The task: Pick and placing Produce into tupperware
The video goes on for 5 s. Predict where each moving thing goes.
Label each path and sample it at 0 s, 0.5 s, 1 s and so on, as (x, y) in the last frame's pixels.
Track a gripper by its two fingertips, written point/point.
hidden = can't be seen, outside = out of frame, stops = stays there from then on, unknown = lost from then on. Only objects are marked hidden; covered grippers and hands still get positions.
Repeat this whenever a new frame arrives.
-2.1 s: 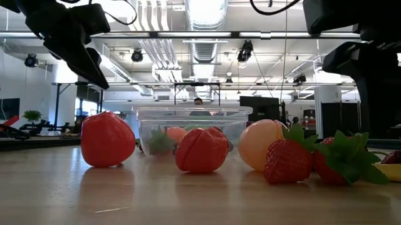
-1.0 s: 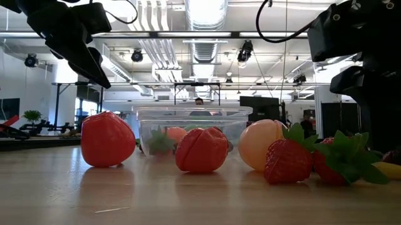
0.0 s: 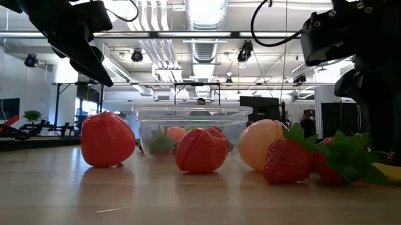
large red toy fruit: hidden hidden hidden (384, 136) (370, 136) (359, 142) (358, 149) (358, 149) hidden hidden hidden
robot's right gripper: outside/(381, 161) outside/(382, 168) (400, 176)/(386, 172) outside outside outside/(394, 152) outside (386, 152)/(373, 150) (324, 147)/(324, 145) (319, 107)/(321, 111) (397, 127)/(383, 131)

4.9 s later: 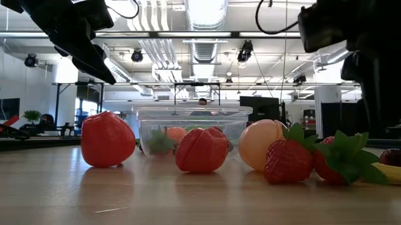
dark red berry: (392, 159) (392, 159) (392, 159) (392, 159) (389, 152) (375, 115) (361, 77) (353, 55) hidden hidden hidden
robot's left gripper: (114, 81)/(106, 70) (114, 81)/(106, 70) (114, 85)/(106, 75) (114, 94)/(105, 87) (114, 94)/(105, 87) (114, 94)/(105, 87) (114, 94)/(105, 87) (115, 94)/(105, 87) (114, 94)/(105, 87) (116, 93)/(108, 84) (133, 102)/(123, 103)
robot's right gripper: (385, 123)/(375, 127) outside/(390, 146) outside/(382, 144) outside/(384, 162) (399, 164)/(386, 163) (399, 173)/(391, 171) outside (278, 60)/(281, 66) (211, 82)/(217, 89) (215, 55)/(228, 68) (274, 42)/(282, 49)

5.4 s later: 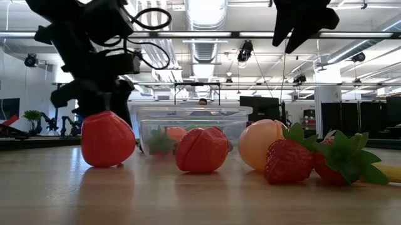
robot's left gripper: (131, 130)/(120, 136) (141, 143)/(135, 146) (151, 138)/(145, 141) (156, 146)/(148, 149) (157, 148)/(150, 152) (156, 149)/(150, 152) (156, 148)/(152, 150) (165, 119)/(164, 122) (172, 125)/(173, 124) (174, 143)/(175, 142) (177, 139)/(180, 138)
robot's right gripper: (275, 47)/(287, 53) (273, 52)/(286, 58) (273, 52)/(287, 59) (273, 54)/(288, 60) (274, 54)/(288, 60) (275, 56)/(289, 61) stops

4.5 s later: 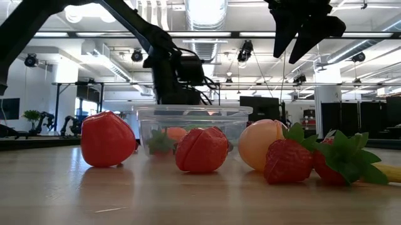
robot's left gripper: (174, 143)/(175, 142) (177, 139)/(180, 138) (179, 140)/(182, 139) (179, 146)/(182, 145) (173, 147)/(177, 146) (179, 135)/(181, 134) (174, 135)/(169, 135) (174, 137)/(168, 138) (174, 143)/(168, 144) (170, 147)/(164, 149) (170, 146)/(166, 148)
robot's right gripper: (277, 58)/(290, 63) (277, 58)/(291, 63) (278, 60)/(291, 65) (277, 60)/(291, 65) (278, 60)/(291, 65) (280, 63)/(293, 68) stops

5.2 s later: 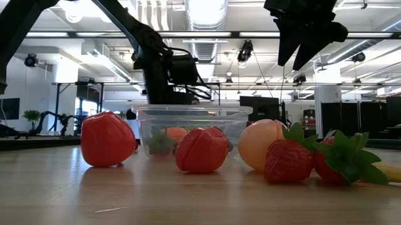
robot's left gripper: (170, 146)/(167, 148) (175, 127)/(172, 128) (178, 82)/(175, 79) (174, 117)/(172, 114) (170, 107)/(170, 99) (161, 67)/(159, 58) (124, 73)/(119, 67) (115, 74)/(111, 70) (114, 79)/(110, 76) stops
robot's right gripper: (281, 66)/(294, 70) (281, 66)/(294, 70) (282, 67)/(294, 70) (287, 66)/(298, 70) (303, 63)/(310, 69) (340, 43)/(330, 49) (367, 98)/(361, 107) (351, 132)/(343, 131) (346, 141)/(337, 137) (335, 152)/(332, 147) (338, 156)/(335, 151)

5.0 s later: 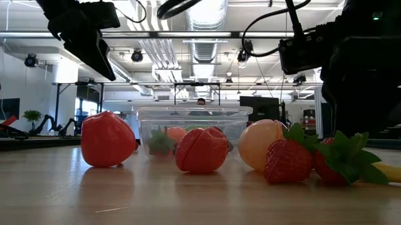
toy strawberry: (337, 149) (337, 149) (337, 149) (335, 148) (321, 140) (259, 109) (197, 79) (170, 132) (163, 144) stops
robot's left gripper: (114, 79)/(110, 76) (114, 79)/(110, 76) (114, 79)/(110, 76) (114, 79)/(110, 76) (114, 79)/(110, 76) (115, 79)/(111, 76) (114, 79)/(110, 76) (116, 86)/(110, 86) (116, 127)/(118, 124) (128, 127)/(141, 125) (127, 136)/(138, 136)
robot's right gripper: (338, 156)/(335, 151) (335, 160)/(334, 155) (333, 161)/(333, 156) (332, 160)/(332, 157) (324, 146)/(327, 145) (236, 78)/(245, 84) (194, 70)/(205, 79) (196, 63)/(211, 75) (240, 32)/(254, 41) (260, 35)/(274, 39) (260, 41)/(275, 45)

